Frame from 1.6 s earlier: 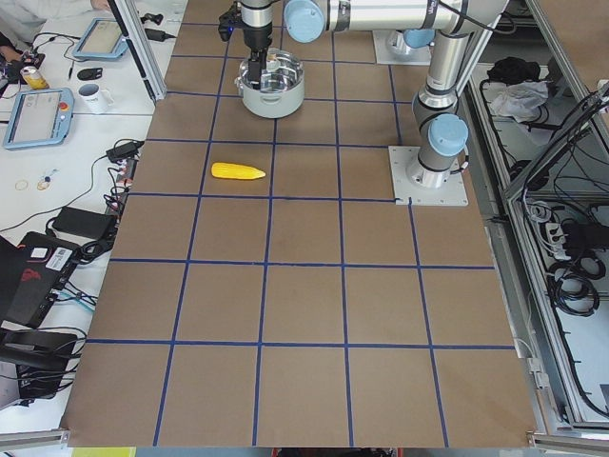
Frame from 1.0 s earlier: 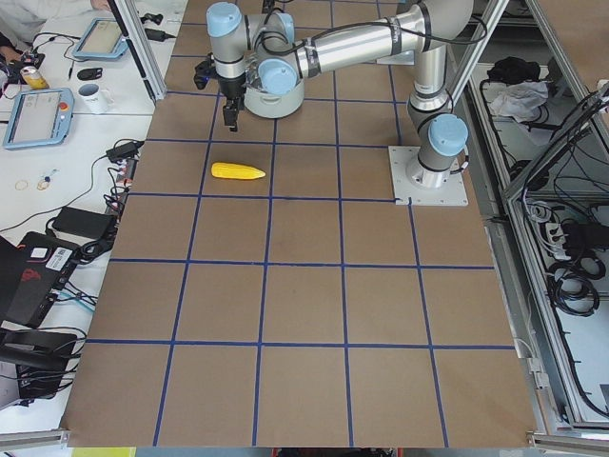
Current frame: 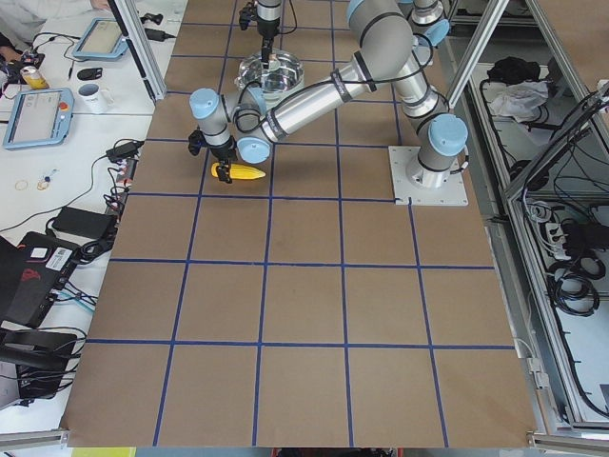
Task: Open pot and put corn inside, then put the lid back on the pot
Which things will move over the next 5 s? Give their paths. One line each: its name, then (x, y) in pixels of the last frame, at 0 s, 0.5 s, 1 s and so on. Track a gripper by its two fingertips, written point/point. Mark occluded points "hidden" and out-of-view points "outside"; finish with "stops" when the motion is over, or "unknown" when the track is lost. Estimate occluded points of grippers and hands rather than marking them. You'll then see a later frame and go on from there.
yellow corn cob: (237, 171) (237, 174) (237, 176) (235, 155) (238, 129) (250, 103) (261, 78) (269, 66) (270, 74) (271, 82) (271, 84)
glass pot lid: (271, 70) (271, 70) (270, 69) (266, 41) (262, 19) hidden hidden hidden hidden hidden hidden
robot's left gripper: (230, 181)/(235, 161) (233, 186)/(236, 166) (235, 183)/(236, 174) (233, 174)/(233, 164) (233, 125)/(232, 118) (244, 73)/(244, 66) (260, 60)/(260, 53) (267, 75)/(267, 69) (269, 84)/(269, 78) (268, 83)/(268, 69) (270, 75)/(271, 57)
robot's right gripper: (264, 67)/(267, 52) (265, 67)/(267, 56) (264, 65)/(266, 57) (259, 41)/(260, 34) outside outside outside stops

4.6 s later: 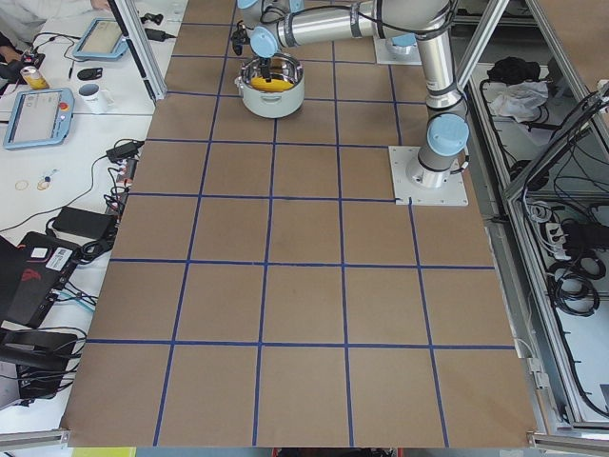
robot's left gripper: (269, 81)/(268, 64) (268, 73)/(269, 55) (255, 84)/(257, 66) (257, 83)/(259, 65) (259, 80)/(261, 62) (261, 79)/(261, 62) (261, 79)/(261, 62) (261, 78)/(261, 61) (262, 77)/(262, 60) (264, 73)/(264, 54) (270, 73)/(270, 55)
robot's right gripper: outside outside outside (265, 29)/(267, 22) (265, 58)/(268, 50) (266, 62)/(268, 54) stops

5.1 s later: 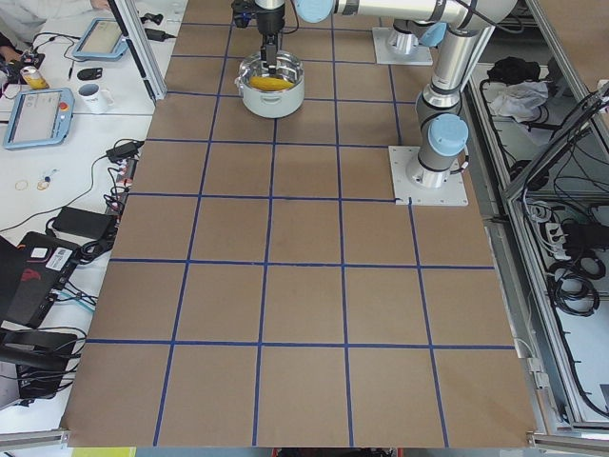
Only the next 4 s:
robot's left gripper: (272, 73)/(272, 55) (283, 75)/(282, 57) stops
robot's right gripper: (264, 65)/(267, 57) (259, 63)/(265, 49) (262, 18)/(264, 4) outside outside stops

